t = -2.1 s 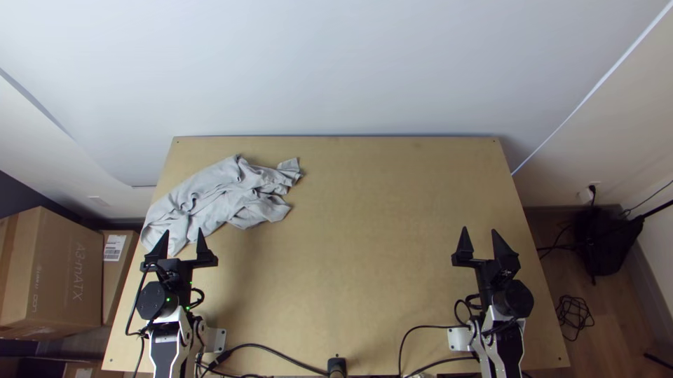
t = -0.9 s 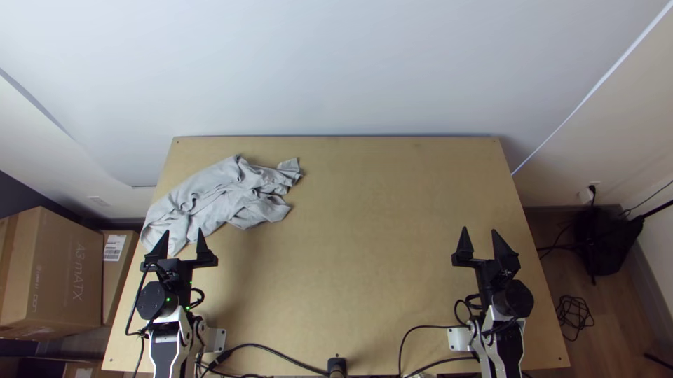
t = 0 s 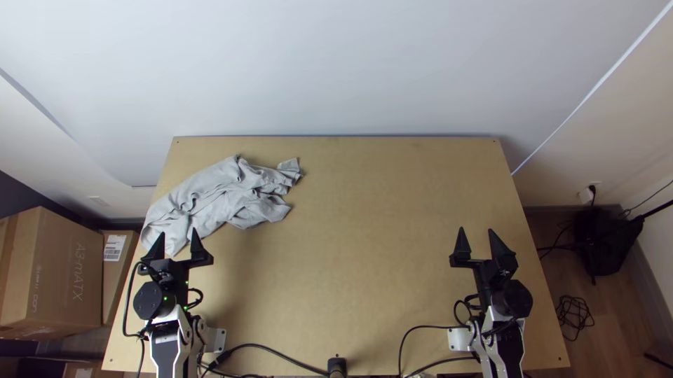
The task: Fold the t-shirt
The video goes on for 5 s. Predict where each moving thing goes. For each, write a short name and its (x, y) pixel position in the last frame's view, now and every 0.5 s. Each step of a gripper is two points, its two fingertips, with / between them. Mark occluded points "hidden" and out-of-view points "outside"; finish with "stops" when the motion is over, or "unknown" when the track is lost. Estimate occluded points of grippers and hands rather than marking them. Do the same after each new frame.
robot's left gripper: (167, 232)/(201, 229) (150, 223)/(188, 219) (123, 181)/(165, 178) (144, 217)/(182, 214) (150, 258)/(181, 247) (141, 249)/(165, 233) (143, 238)/(164, 224) (153, 242)/(173, 229) (160, 239)/(182, 227) (163, 238)/(185, 227) (167, 245)/(188, 234)
robot's right gripper: (459, 227)/(490, 228) (472, 199)/(507, 199) (472, 130)/(511, 127) (425, 133)/(458, 128) (405, 148)/(435, 146) (397, 154)/(426, 154) (396, 165)/(423, 168) (401, 166)/(428, 173) stops

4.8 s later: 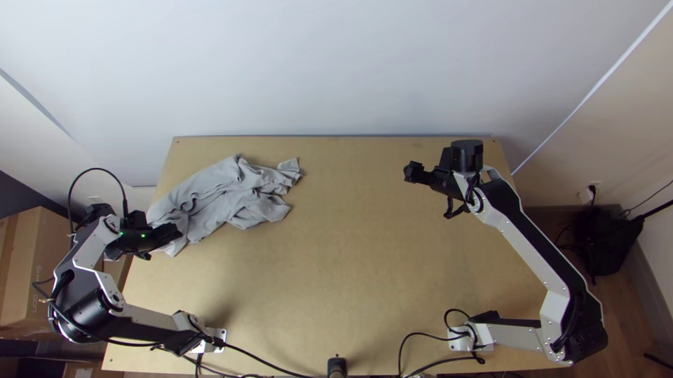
light gray t-shirt: (220, 200) (221, 200) (219, 201) (217, 202) (216, 202) (216, 202) (218, 203) (254, 184) (291, 164) (318, 159) (312, 209)
robot's left gripper: (167, 243)/(188, 232) (167, 246)/(189, 235) (144, 242)/(168, 230) (135, 241)/(162, 228) (134, 244)/(161, 231) (134, 247)/(162, 233) (129, 242)/(157, 229) (150, 200)/(179, 191) (170, 134)/(203, 130) (102, 110)/(143, 110) (81, 138)/(122, 145)
robot's right gripper: (401, 167)/(428, 174) (399, 168)/(425, 175) (347, 185)/(373, 187) (292, 218)/(319, 216) (268, 214)/(294, 211) (265, 217)/(289, 213) (279, 204)/(303, 203) (343, 143)/(367, 149) (431, 109)/(454, 116) (510, 135)/(530, 129) (579, 152)/(591, 136)

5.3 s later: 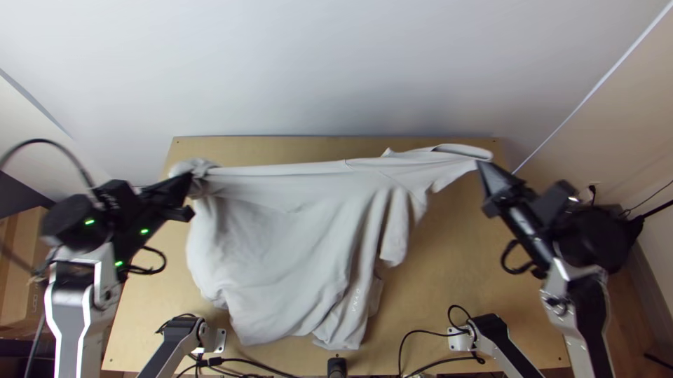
light gray t-shirt: (308, 238) (313, 239) (318, 231) (322, 227) (326, 224) stops
robot's left gripper: (176, 172)/(207, 174) (220, 175)/(246, 177) (241, 164)/(264, 163) (235, 142)/(259, 140) (221, 139)/(247, 135) (217, 145)/(235, 132) (201, 161)/(220, 145) (193, 201)/(218, 200) (203, 241)/(226, 255) (219, 262)/(240, 276) (224, 261)/(244, 274)
robot's right gripper: (468, 153)/(491, 152) (431, 156)/(452, 164) (422, 142)/(440, 153) (429, 121)/(447, 134) (446, 125)/(460, 143) (460, 142)/(477, 163) (410, 228)/(434, 244) (386, 271)/(412, 282) (374, 281)/(402, 289) stops

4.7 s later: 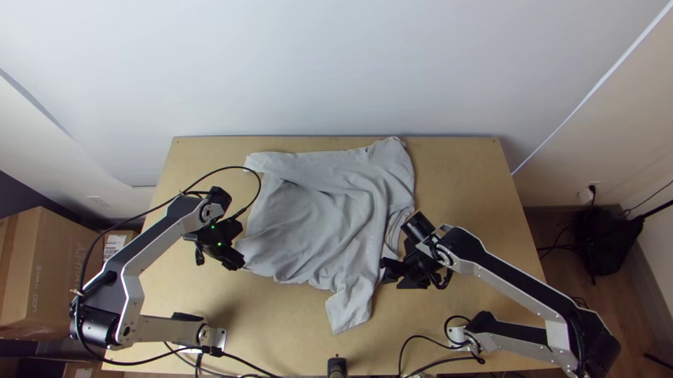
light gray t-shirt: (330, 222) (330, 222) (329, 223) (324, 226) (321, 227) (316, 227) (316, 227) (333, 206) (336, 180) (342, 141) (349, 98)
robot's left gripper: (221, 261)/(242, 275) (228, 263)/(248, 276) (207, 252)/(229, 262) (193, 238)/(213, 243) (200, 235)/(200, 235) (190, 237)/(190, 237) (194, 235)/(194, 235) (205, 199)/(229, 204) (213, 165)/(213, 165) (180, 92)/(185, 92) (103, 39)/(103, 39)
robot's right gripper: (374, 281)/(401, 288) (375, 283)/(402, 289) (376, 284)/(403, 290) (371, 286)/(398, 291) (357, 287)/(384, 289) (347, 291)/(374, 291) (343, 288)/(369, 284) (393, 229)/(416, 238) (439, 183)/(464, 191) (470, 89)/(504, 95) (563, 25)/(605, 35)

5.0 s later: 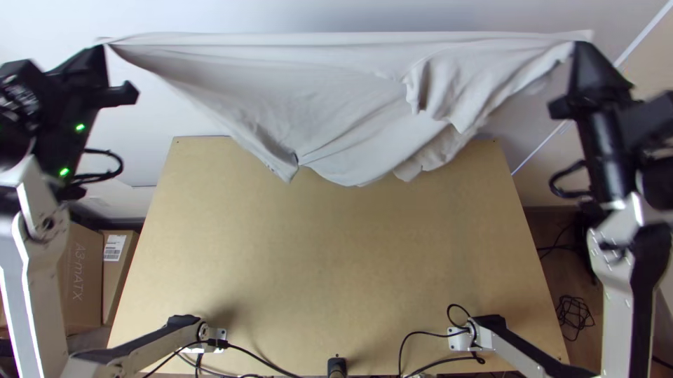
light gray t-shirt: (349, 98) (349, 198) (349, 298) (349, 294) (338, 258) (329, 217) (327, 209) stops
robot's left gripper: (103, 39)/(103, 39) outside (174, 215)/(203, 216) (217, 214)/(239, 213) (231, 182)/(231, 182) (231, 148)/(234, 147) (216, 146)/(237, 136) (198, 138)/(219, 122) (197, 187)/(220, 173) (198, 200)/(223, 188) (201, 210)/(225, 199)
robot's right gripper: (563, 25)/(605, 35) outside (482, 179)/(508, 179) (424, 198)/(447, 202) (407, 167)/(429, 172) (399, 136)/(420, 142) (403, 124)/(425, 132) (451, 142)/(475, 158) (436, 224)/(459, 239) (416, 240)/(438, 255) (400, 240)/(423, 254)

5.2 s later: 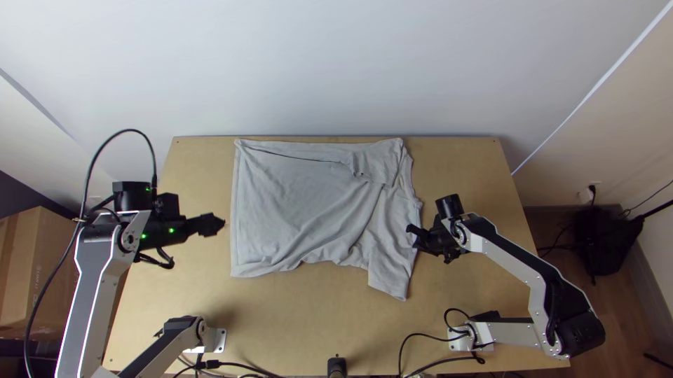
light gray t-shirt: (326, 209) (326, 209) (327, 209) (327, 209) (328, 208) (330, 208) (333, 183) (335, 154) (328, 110) (331, 138) (352, 213)
robot's left gripper: (201, 230)/(228, 225) (204, 263)/(231, 272) (221, 262)/(244, 276) (224, 267)/(244, 283) (227, 269)/(246, 286) (228, 260)/(248, 274) (219, 206)/(245, 208) (188, 133)/(188, 133) (143, 47)/(143, 47) (12, 44)/(12, 44) (10, 116)/(10, 116)
robot's right gripper: (402, 240)/(425, 252) (404, 239)/(426, 252) (406, 238)/(428, 251) (408, 236)/(430, 250) (409, 236)/(431, 250) (418, 227)/(439, 243) (439, 189)/(461, 203) (465, 118)/(493, 129) (481, 25)/(515, 37) (623, 21)/(651, 33) (661, 117)/outside

